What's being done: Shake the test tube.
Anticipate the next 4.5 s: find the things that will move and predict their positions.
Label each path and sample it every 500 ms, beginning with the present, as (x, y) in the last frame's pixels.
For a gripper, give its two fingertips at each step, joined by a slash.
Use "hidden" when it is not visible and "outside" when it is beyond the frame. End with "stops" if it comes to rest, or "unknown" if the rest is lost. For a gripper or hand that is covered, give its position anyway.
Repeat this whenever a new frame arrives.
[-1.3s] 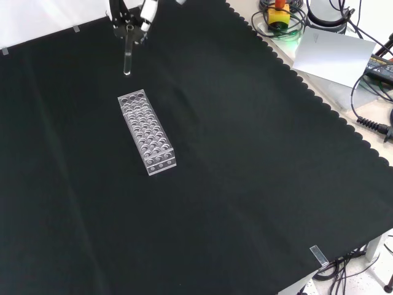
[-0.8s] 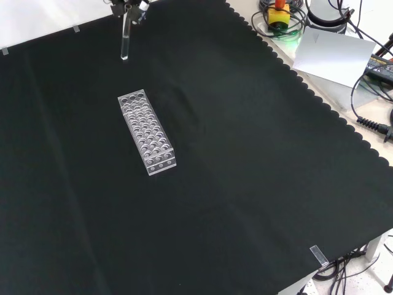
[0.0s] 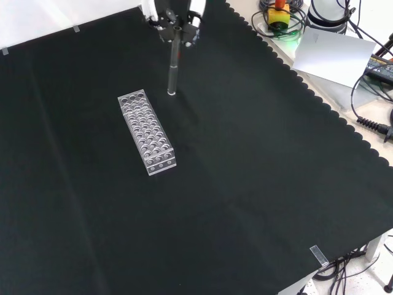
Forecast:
clear glass test tube: (174, 61) (163, 40) (152, 19) (150, 20) (154, 35) (158, 50) (161, 53) (149, 37) (144, 30) (139, 23)
robot gripper: (172, 35)/(182, 37) outside outside outside outside (154, 26)/(164, 28) (157, 29)/(166, 31) (145, 18)/(154, 20) (140, 11)/(149, 13) (135, 4)/(144, 6)

